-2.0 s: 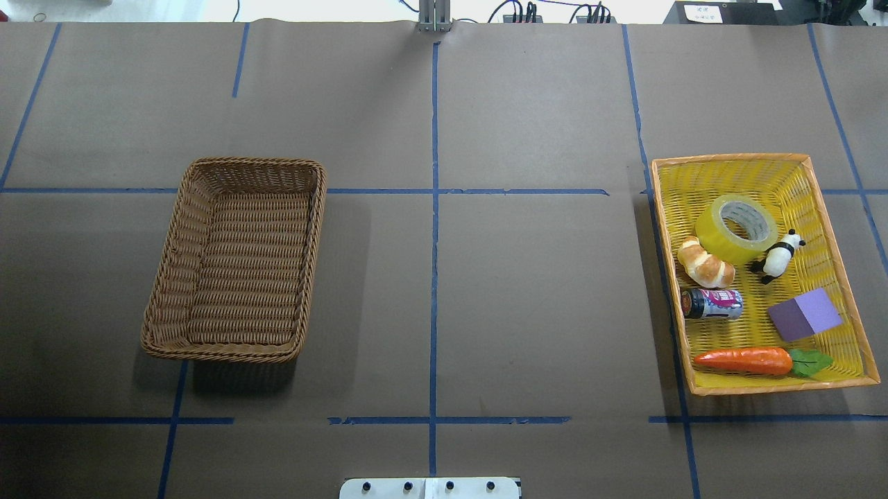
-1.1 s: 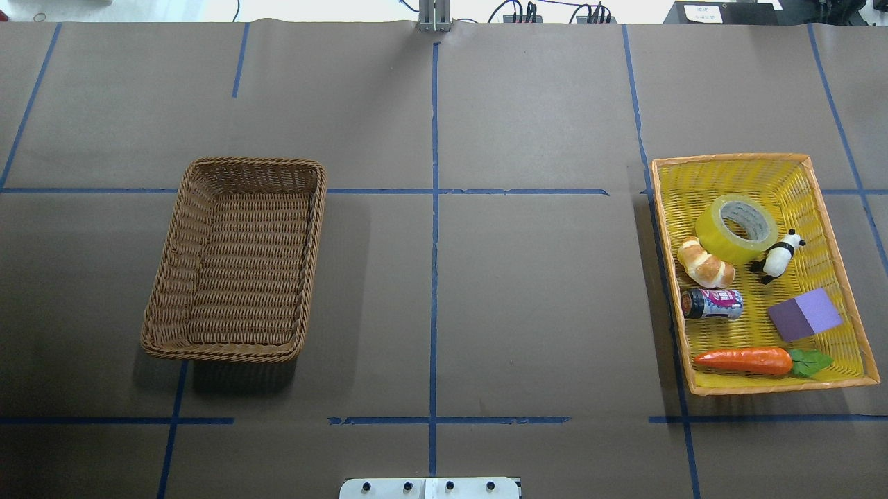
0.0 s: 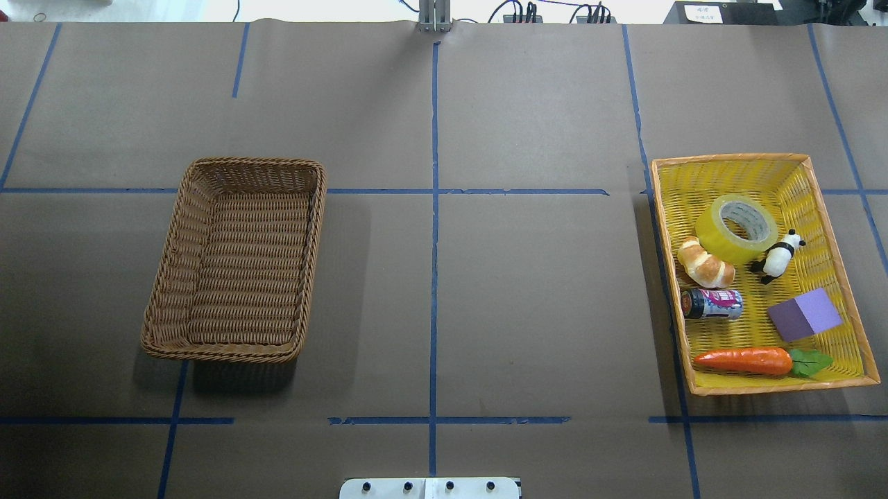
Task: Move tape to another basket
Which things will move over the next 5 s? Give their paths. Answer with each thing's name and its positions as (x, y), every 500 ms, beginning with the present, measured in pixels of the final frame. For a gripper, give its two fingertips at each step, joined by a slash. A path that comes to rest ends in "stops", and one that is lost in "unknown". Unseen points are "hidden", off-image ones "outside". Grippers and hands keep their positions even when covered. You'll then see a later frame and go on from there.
yellow tape roll: (737, 229) (737, 229) (737, 229) (737, 229) (737, 229) (737, 229) (737, 228) (739, 223) (742, 191) (717, 148) (641, 136)
robot's right gripper: outside (867, 141)/outside (781, 158)/(832, 154) (738, 187)/(786, 182) (739, 199)/(786, 191) (735, 216)/(779, 205) (733, 223)/(773, 213) (747, 218)/(759, 215) (758, 190)/(768, 188) (740, 151)/(750, 151) (653, 144)/(664, 148)

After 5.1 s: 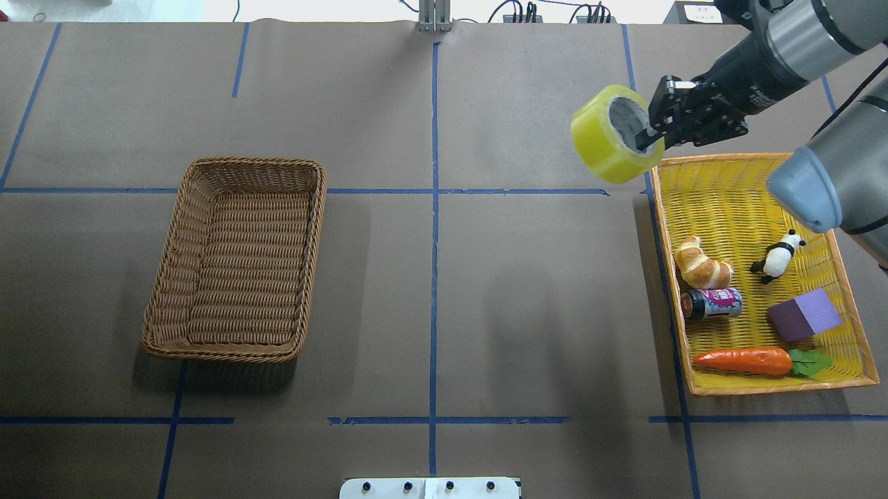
yellow tape roll: (617, 134) (513, 183) (481, 225) (495, 241) (475, 286) (449, 329) (441, 345) (436, 349) (432, 353) (427, 352) (423, 347)
robot's left gripper: outside (65, 153)/(107, 137) (159, 181)/(198, 151) (251, 217)/(274, 168) (321, 256)/(322, 195) (379, 302)/(378, 238) (401, 319)/(401, 255) (422, 337)/(422, 272) (431, 342)/(432, 277) (434, 343)/(435, 281) (446, 325)/(447, 302)
robot's right gripper: (634, 148)/(646, 152) (528, 197)/(540, 203) (500, 239)/(508, 246) (510, 252)/(515, 261) (487, 300)/(492, 308) (460, 346)/(465, 354) (453, 360)/(458, 367) (451, 362)/(456, 370) (444, 368)/(449, 375) (441, 367)/(446, 375) (440, 354)/(453, 375)

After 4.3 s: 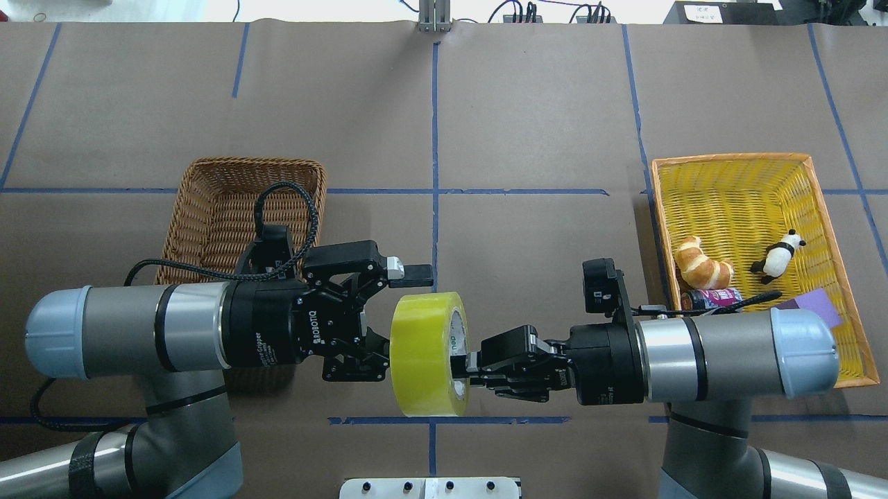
yellow tape roll: (429, 353) (424, 349) (420, 345) (408, 332) (351, 268) (304, 239) (272, 234) (254, 239) (238, 247) (227, 255) (240, 255)
robot's left gripper: (433, 343)/(433, 279) (441, 336)/(442, 290) (446, 322)/(447, 306) (431, 298)/(431, 282) (375, 233)/(378, 218) (330, 217)/(337, 206) (304, 218)/(314, 210) (281, 226)/(291, 221) (265, 238)/(276, 235) (260, 255)/(272, 254) (243, 256)/(263, 255)
robot's right gripper: (442, 368)/(447, 375) (441, 364)/(446, 373) (445, 346)/(463, 378) (446, 345)/(464, 377) (453, 326)/(472, 357) (469, 277)/(502, 297) (496, 247)/(542, 251) (550, 212)/(603, 205) (653, 158)/(707, 146) (748, 132)/(803, 113) (789, 127)/(845, 106)

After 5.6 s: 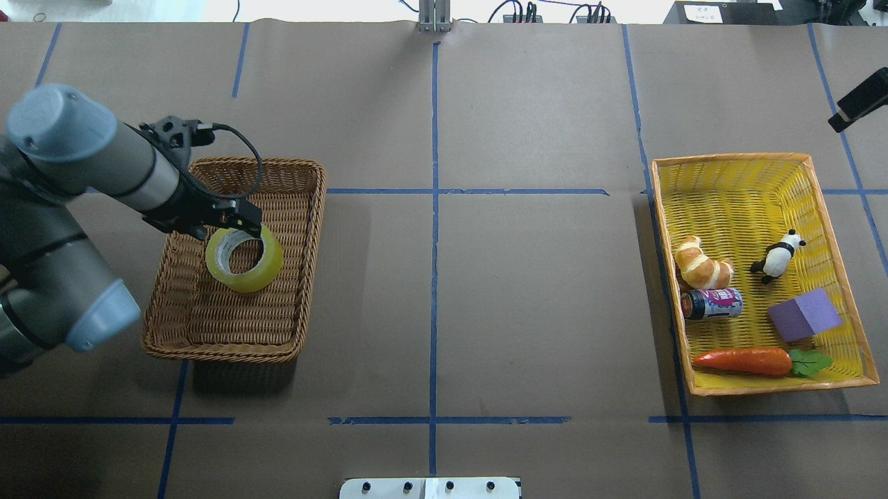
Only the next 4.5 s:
robot's left gripper: (207, 236)/(257, 234) (108, 180)/(159, 184) outside outside outside outside outside stops
robot's right gripper: (834, 128)/(887, 106) outside outside outside outside outside outside outside outside outside

